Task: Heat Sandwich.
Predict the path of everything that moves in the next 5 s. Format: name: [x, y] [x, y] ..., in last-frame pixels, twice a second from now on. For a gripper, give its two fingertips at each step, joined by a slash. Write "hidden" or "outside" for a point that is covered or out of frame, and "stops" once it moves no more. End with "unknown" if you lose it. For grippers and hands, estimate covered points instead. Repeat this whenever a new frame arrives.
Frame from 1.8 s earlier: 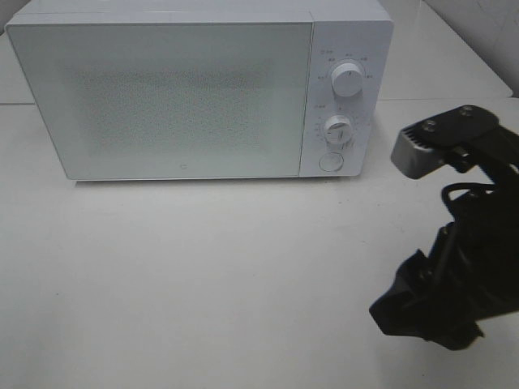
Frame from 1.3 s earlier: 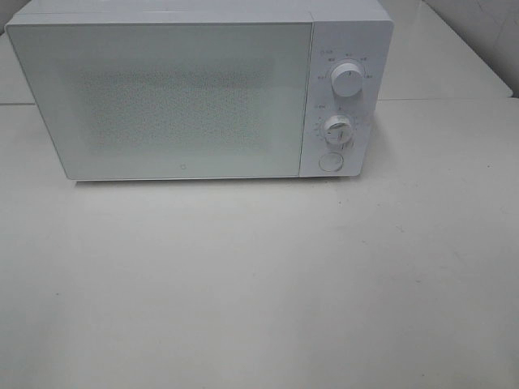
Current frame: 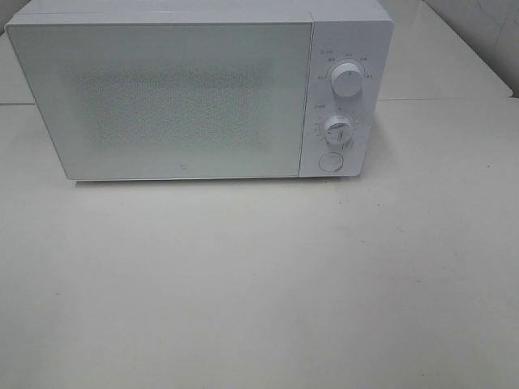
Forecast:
black robot gripper: outside outside outside outside outside [468, 71]/[473, 64] [426, 122]/[431, 115] [378, 152]/[383, 145] [358, 165]/[363, 158] [338, 177]/[344, 170] [353, 166]/[355, 158]

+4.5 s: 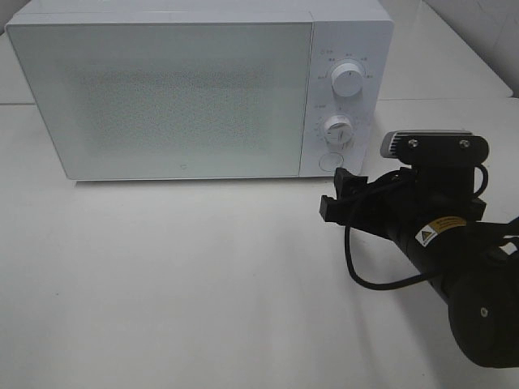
black robot gripper: [337, 177]/[342, 171] [354, 165]/[356, 157] [367, 168]/[366, 160] [371, 194]/[371, 186] [359, 184]/[359, 176] [346, 176]/[346, 169] [329, 177]/[329, 171] [329, 166]/[329, 160] [335, 164]/[335, 157] [331, 161]/[331, 155] [328, 162]/[328, 156]

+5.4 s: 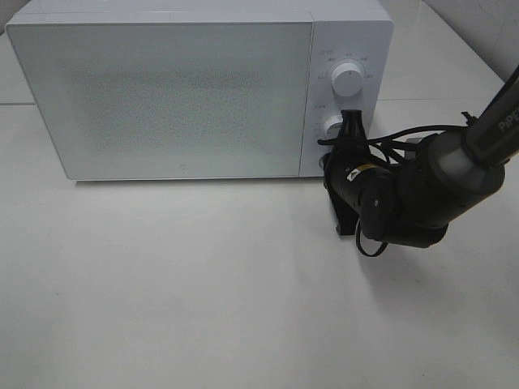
white microwave door: [167, 101] [167, 101] [159, 130] [132, 155] [104, 179] [79, 199] stops
black robot gripper: [327, 164]/[327, 157] [327, 164]/[327, 157] [327, 163]/[327, 156] [327, 163]/[327, 156] [327, 163]/[327, 156] [327, 163]/[327, 156] [330, 162]/[330, 156] [334, 185]/[334, 178] [309, 217]/[307, 211] [298, 232]/[302, 227] [301, 222]/[308, 220]

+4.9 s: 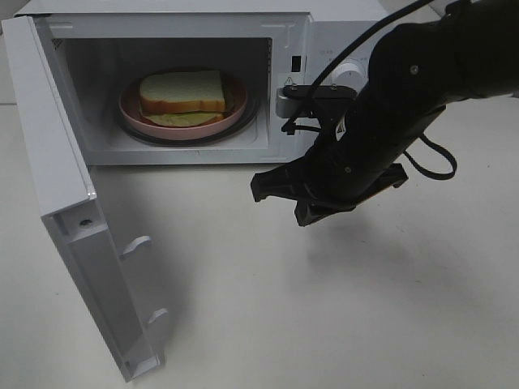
black robot gripper: [299, 221]/[306, 219] [311, 228]/[317, 223] [318, 230]/[324, 223] [317, 222]/[326, 215] [304, 203]/[318, 196] [290, 183]/[310, 177] [271, 168]/[294, 162] [245, 160]/[268, 153] [220, 156]/[242, 145] [205, 151]/[226, 132] [200, 147]/[220, 124]

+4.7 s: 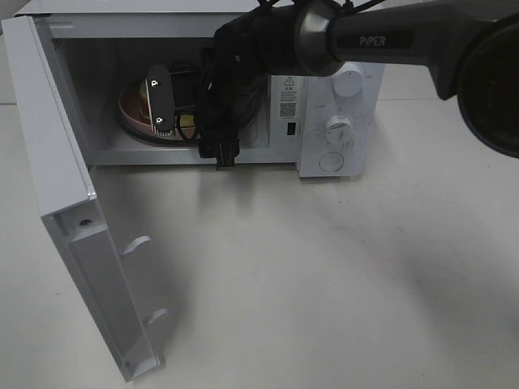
pink plate with sandwich: [183, 105] [183, 105] [183, 105] [194, 104] [196, 106] [198, 107] [201, 112] [205, 125] [210, 139] [238, 147] [283, 155]
black robot gripper: [203, 149]/[223, 127] [199, 146]/[217, 122] [199, 144]/[212, 122] [203, 138]/[208, 127] [206, 140]/[210, 129] [208, 141]/[213, 132] [214, 146]/[218, 136] [229, 159]/[233, 149] [244, 174]/[247, 164] [284, 184]/[287, 173] [344, 191]/[348, 179]

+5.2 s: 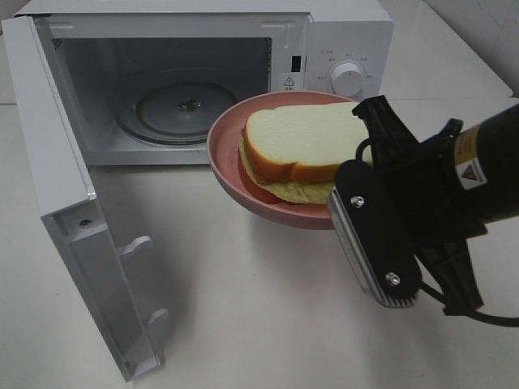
pink plate with sandwich: [300, 159] [393, 162] [485, 156] [517, 157] [515, 174] [517, 212] [517, 238] [517, 245] stops
black robot gripper: [370, 194]/[373, 182] [478, 199]/[482, 186] [517, 199]/[517, 186] [517, 203]/[517, 190] [502, 209]/[505, 198] [494, 232]/[501, 221] [484, 254]/[493, 244] [474, 268]/[489, 257] [463, 271]/[497, 252] [450, 253]/[496, 230] [434, 233]/[475, 209]

